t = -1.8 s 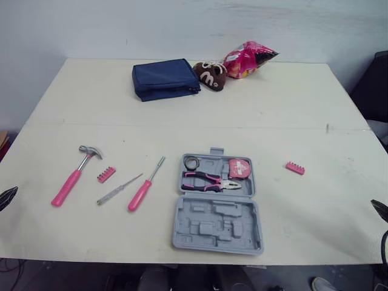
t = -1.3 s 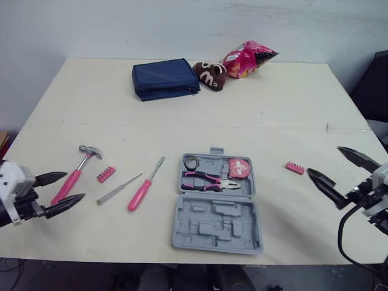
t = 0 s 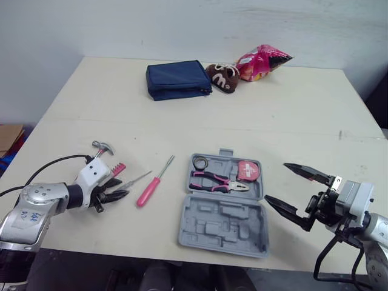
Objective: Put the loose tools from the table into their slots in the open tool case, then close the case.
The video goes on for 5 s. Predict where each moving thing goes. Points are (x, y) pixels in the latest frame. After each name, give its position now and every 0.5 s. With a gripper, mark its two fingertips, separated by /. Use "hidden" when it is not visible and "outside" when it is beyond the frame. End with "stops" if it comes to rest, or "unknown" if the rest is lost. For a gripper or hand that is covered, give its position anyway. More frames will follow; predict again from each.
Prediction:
clear tester screwdriver: (127, 186) (162, 192) (197, 198) (218, 202) (216, 202) (217, 203) (216, 203) (216, 204) (216, 204) (217, 205) (219, 207)
left gripper: (122, 181)/(130, 192) (156, 187)/(160, 196) (189, 193)/(189, 201) (209, 197)/(208, 203) (210, 198)/(209, 204) (214, 196)/(213, 207) (221, 189)/(220, 202) (224, 191)/(223, 200) (222, 200)/(222, 204) (223, 202)/(222, 205) (224, 205)/(224, 208)
right gripper: (264, 196)/(283, 164) (273, 202)/(292, 170) (281, 207)/(301, 176) (286, 211)/(306, 180) (285, 212)/(306, 181) (284, 211)/(306, 181) (283, 212)/(305, 181) (283, 211)/(305, 180) (284, 209)/(307, 179) stops

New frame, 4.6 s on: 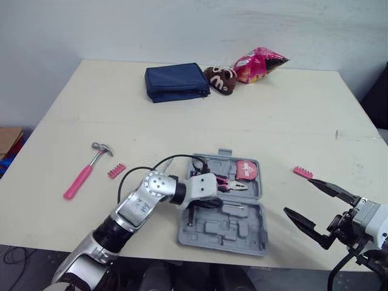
pink-handled hammer: (87, 170) (92, 173) (86, 173) (83, 174) (79, 176) (81, 174) (86, 171) (85, 172) (137, 191) (189, 211) (220, 220)
pink bit holder: (116, 171) (120, 174) hidden hidden (109, 176) (110, 174) (114, 173) (115, 173) (114, 173) stops
left gripper: (223, 202)/(222, 206) (224, 206)/(224, 209) (152, 163)/(155, 176) (87, 167)/(101, 180) (22, 172)/(46, 184) (45, 178)/(69, 188) (72, 173)/(92, 182) (80, 174)/(87, 178) (131, 190)/(135, 197) (181, 206)/(182, 217) (212, 214)/(211, 226)
right gripper: (283, 208)/(307, 179) (284, 207)/(310, 177) (346, 219)/(376, 193) (363, 229)/(381, 203) (381, 239)/(387, 213) (315, 215)/(334, 184) (273, 214)/(293, 175) (270, 216)/(291, 178) (282, 229)/(301, 191) (293, 242)/(312, 204) (299, 249)/(317, 211)

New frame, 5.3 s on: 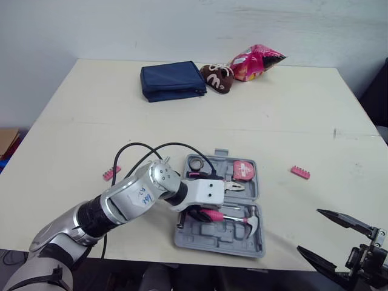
pink-handled hammer: (219, 216) (219, 216) (219, 217) (219, 218) (219, 219) (219, 220) (218, 220) (219, 222) stops
left gripper: (212, 210)/(211, 222) (215, 209)/(214, 221) (220, 210)/(220, 219) (226, 211)/(226, 218) (229, 211)/(229, 215) (229, 208)/(228, 211) (227, 215)/(226, 218) (228, 220)/(227, 224) (192, 201)/(195, 211) (146, 176)/(156, 193) (101, 152)/(116, 175)
right gripper: (297, 247)/(316, 210) (293, 242)/(314, 206) (292, 241)/(313, 205) (291, 239)/(313, 204) (290, 238)/(312, 203) (290, 237)/(312, 202) (290, 237)/(312, 201) (290, 235)/(312, 201) (309, 239)/(332, 207) (332, 244)/(358, 213) (355, 249)/(383, 220)

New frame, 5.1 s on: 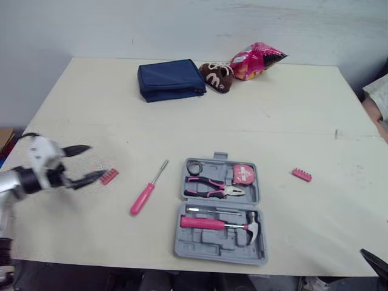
pink bit holder: (109, 176) (109, 177) (105, 177) (111, 174) (114, 171) (121, 174) (153, 199) (186, 224) (190, 229) stops
left gripper: (92, 147)/(108, 171) (0, 177)/(19, 195) (37, 168)/(60, 185) (93, 171)/(110, 185) (105, 166)/(119, 178) (118, 173)/(122, 179) (150, 194)/(150, 204) (182, 215)/(179, 229) (187, 222)/(185, 233) stops
right gripper: (360, 250)/(387, 221) outside (352, 241)/(380, 215) (281, 218)/(303, 181) (267, 223)/(286, 183) (272, 231)/(291, 193) (279, 240)/(297, 202) (285, 249)/(303, 212) (285, 248)/(304, 211) (286, 247)/(306, 209) (284, 243)/(304, 206)

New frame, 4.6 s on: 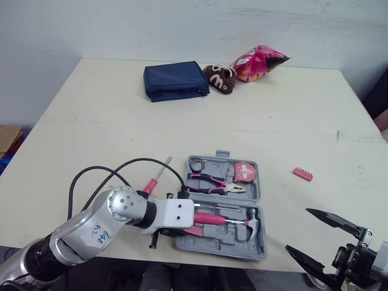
left gripper: (189, 225)/(187, 234) (186, 222)/(185, 232) (189, 221)/(188, 230) (186, 217)/(184, 226) (183, 218)/(181, 224) (186, 221)/(184, 224) (188, 222)/(187, 226) (184, 202)/(184, 214) (118, 173)/(129, 191) (98, 152)/(113, 174) (135, 135)/(145, 162)
right gripper: (286, 246)/(306, 209) (283, 242)/(303, 205) (282, 240)/(303, 203) (282, 240)/(302, 204) (282, 241)/(301, 206) (284, 241)/(304, 206) (284, 238)/(305, 203) (300, 233)/(324, 201) outside outside (330, 195)/(356, 177)

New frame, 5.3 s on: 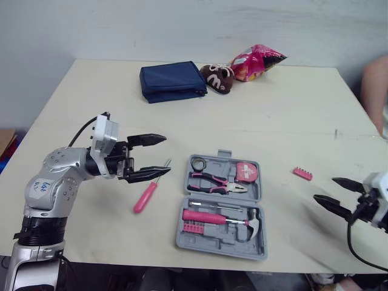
pink-handled hammer: (221, 219) (221, 218) (216, 216) (217, 216) (218, 216) (220, 216) (220, 216) (218, 216) (217, 215) stops
pink bit holder: (193, 227) (193, 226) (189, 225) (190, 225) (191, 225) (193, 224) (193, 224) (191, 224) (189, 223) (187, 222) (186, 221)
pink bit holder: (303, 173) (302, 171) (294, 167) (293, 169) (276, 183) (246, 212) (234, 228) (229, 229) (224, 229) (221, 229) (220, 229)
left gripper: (167, 138)/(172, 169) (181, 146)/(181, 179) (182, 151)/(181, 185) (183, 151)/(180, 187) (184, 160)/(177, 198) (183, 177)/(174, 216) (183, 182)/(174, 221) (182, 183)/(174, 223) (181, 185)/(173, 225) stops
right gripper: (313, 196)/(332, 178) (302, 181)/(316, 165) (288, 178)/(301, 162) (290, 177)/(297, 166) (277, 190)/(280, 179) (249, 220)/(251, 206) (237, 235)/(239, 222) (232, 236)/(234, 223) (226, 236)/(229, 223) (227, 237)/(229, 220) (234, 240)/(235, 215)

